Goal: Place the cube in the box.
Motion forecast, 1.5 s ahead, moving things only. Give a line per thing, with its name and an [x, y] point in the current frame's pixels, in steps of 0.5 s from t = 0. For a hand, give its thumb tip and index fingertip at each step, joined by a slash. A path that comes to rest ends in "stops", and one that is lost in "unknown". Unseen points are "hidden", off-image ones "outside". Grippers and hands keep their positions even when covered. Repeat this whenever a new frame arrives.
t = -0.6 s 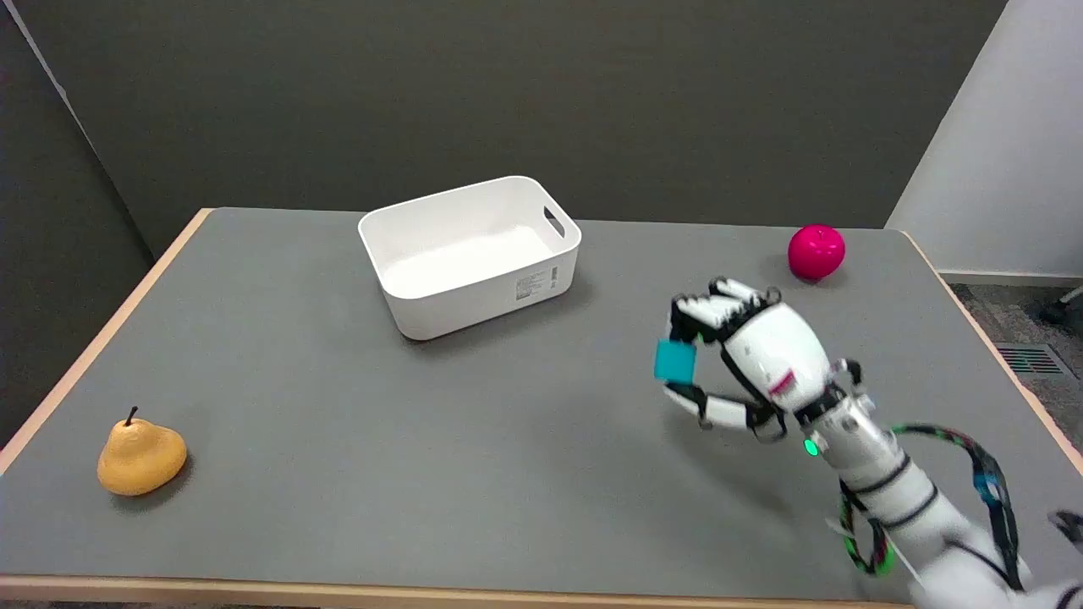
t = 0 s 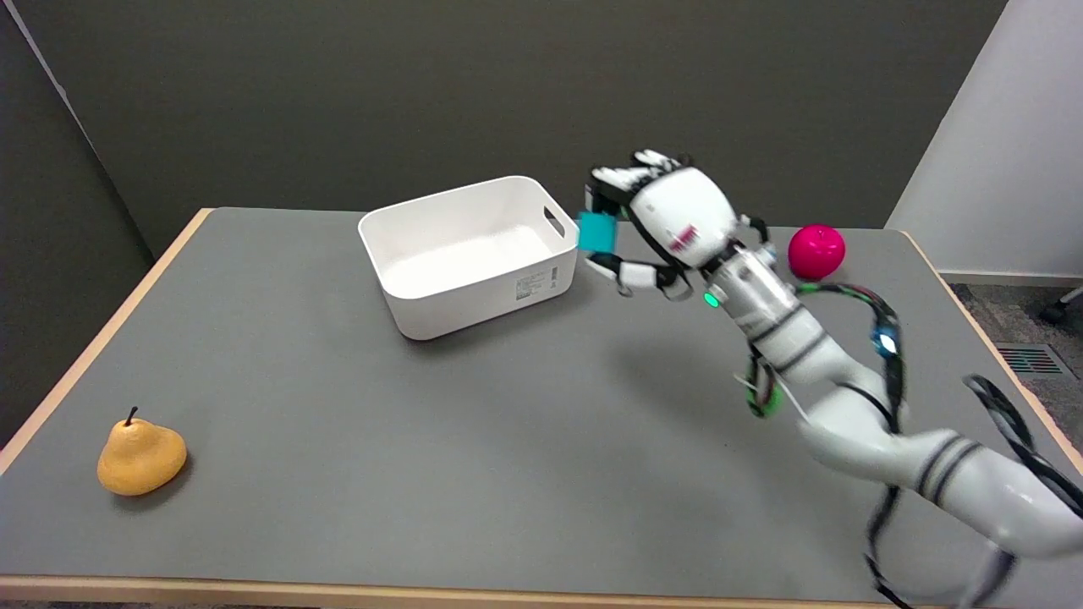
teal cube: [597, 232] [516, 208] [482, 217] [494, 272]
white five-fingered robot hand: [592, 259]/[601, 208] [516, 233]/[514, 184] [487, 244]/[470, 179] [438, 210]/[442, 124]

